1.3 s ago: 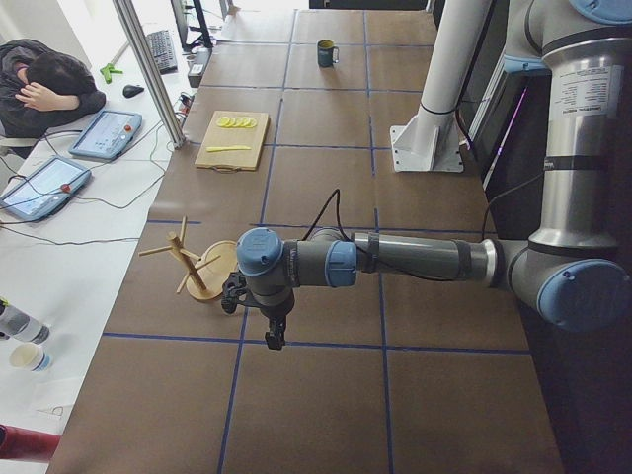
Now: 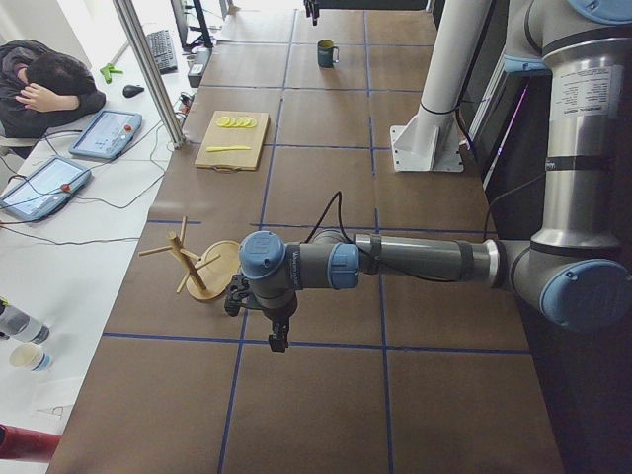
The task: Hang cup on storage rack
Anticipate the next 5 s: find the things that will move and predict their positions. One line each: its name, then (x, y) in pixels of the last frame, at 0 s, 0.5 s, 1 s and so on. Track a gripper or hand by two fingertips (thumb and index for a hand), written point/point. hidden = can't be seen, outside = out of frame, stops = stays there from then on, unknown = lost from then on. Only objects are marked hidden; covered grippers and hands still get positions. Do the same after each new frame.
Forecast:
dark teal cup: (327, 53) (327, 53) (327, 53) (327, 53) (321, 53) (315, 53) (310, 61) (309, 81) (307, 97) stops
robot's right gripper: (316, 25)/(310, 17) (315, 40)/(309, 32) (321, 48)/(315, 40) (321, 50)/(318, 46) (320, 49)/(320, 49) (314, 48)/(314, 47) (301, 55)/(301, 54) (299, 75)/(299, 75) (308, 93)/(309, 93) (305, 88)/(305, 88) (306, 86)/(306, 85)

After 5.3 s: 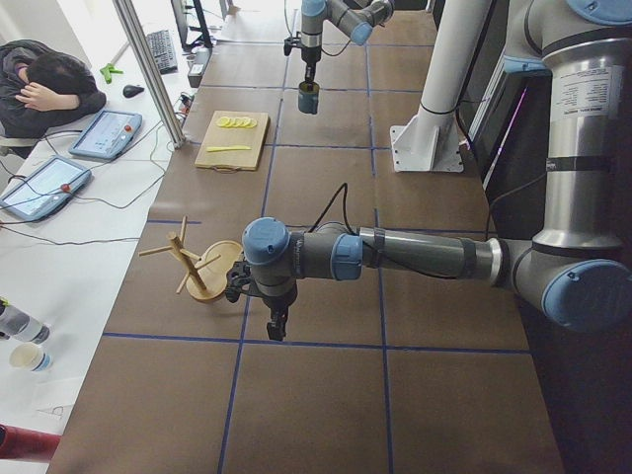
dark teal cup: (308, 98) (310, 115) (313, 131) (314, 137) (314, 137) (314, 137) (314, 137) (314, 137) hidden hidden hidden
robot's left gripper: (282, 334)/(290, 300) (282, 335)/(290, 301) (284, 337)/(291, 303) (284, 338)/(292, 303) (285, 338)/(292, 304) (285, 336)/(292, 302) (282, 331)/(290, 297) (262, 294)/(276, 263) (239, 264)/(251, 234) (242, 207)/(252, 182) (259, 160)/(276, 140)
robot's right gripper: (311, 93)/(312, 93) (312, 111)/(312, 110) (314, 127)/(314, 126) (316, 129)/(317, 129) (316, 129)/(317, 124) (310, 113)/(314, 101) (296, 89)/(300, 77) (290, 68)/(293, 58) (287, 52)/(288, 41) (293, 35)/(292, 24) (309, 15)/(306, 6)

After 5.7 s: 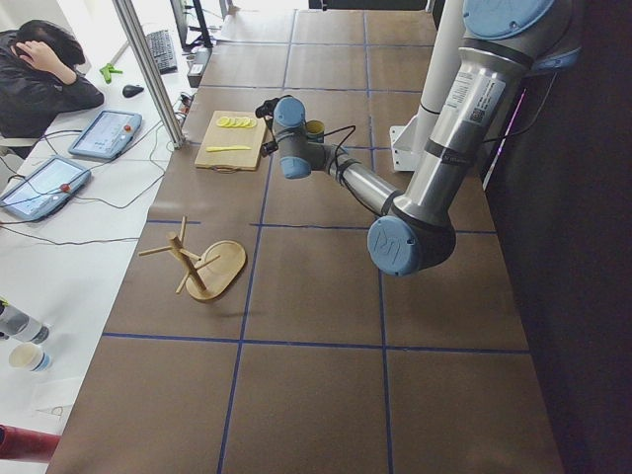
dark teal cup: (314, 137) (314, 137) (314, 137) (314, 137) (314, 137) (310, 131) (305, 124) (300, 117) (278, 120) (250, 125) (222, 131)
person's hand: (35, 41)/(18, 44) (64, 51)/(57, 51) (94, 60)/(97, 57) (110, 68)/(119, 64) (114, 75)/(124, 71) stops
robot's left gripper: (271, 155)/(292, 142) (293, 154)/(313, 145) (312, 154)/(331, 145) (316, 153)/(335, 144) (312, 151)/(330, 143) (314, 149)/(326, 144) (318, 142)/(322, 140) (311, 131)/(314, 127) (282, 130)/(284, 125) (253, 132)/(252, 125) (245, 124)/(243, 118)

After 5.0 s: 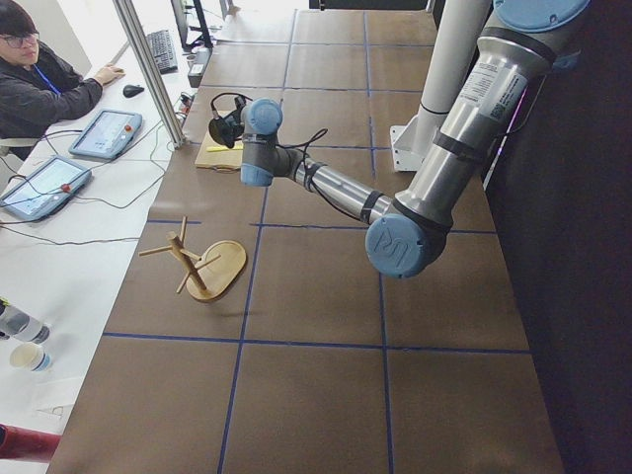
dark teal cup: (221, 131) (212, 149) (203, 167) (194, 185) (191, 200) (189, 215) (188, 222) (188, 225) stops
robot's left gripper: (246, 124)/(243, 118) (244, 146)/(241, 140) (225, 161)/(220, 155) (212, 176)/(207, 171) (211, 192)/(205, 188) (206, 204)/(200, 201) (205, 216)/(199, 212) (204, 221)/(198, 218) (208, 226)/(196, 219) (217, 230)/(191, 215) (229, 233)/(209, 210)

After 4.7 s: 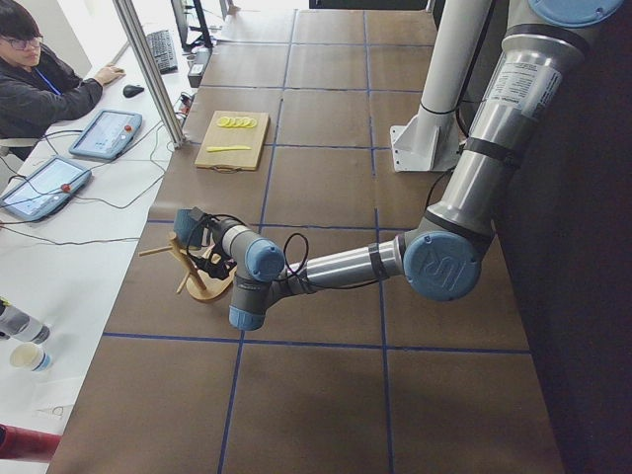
robot's left gripper: (222, 229)/(197, 213) (234, 239)/(220, 211) (231, 255)/(231, 223) (213, 271)/(225, 241) (194, 293)/(215, 265) (201, 324)/(223, 297) (203, 340)/(226, 312) (200, 336)/(223, 307) (242, 344)/(252, 308) (264, 352)/(270, 315) (268, 359)/(274, 322)

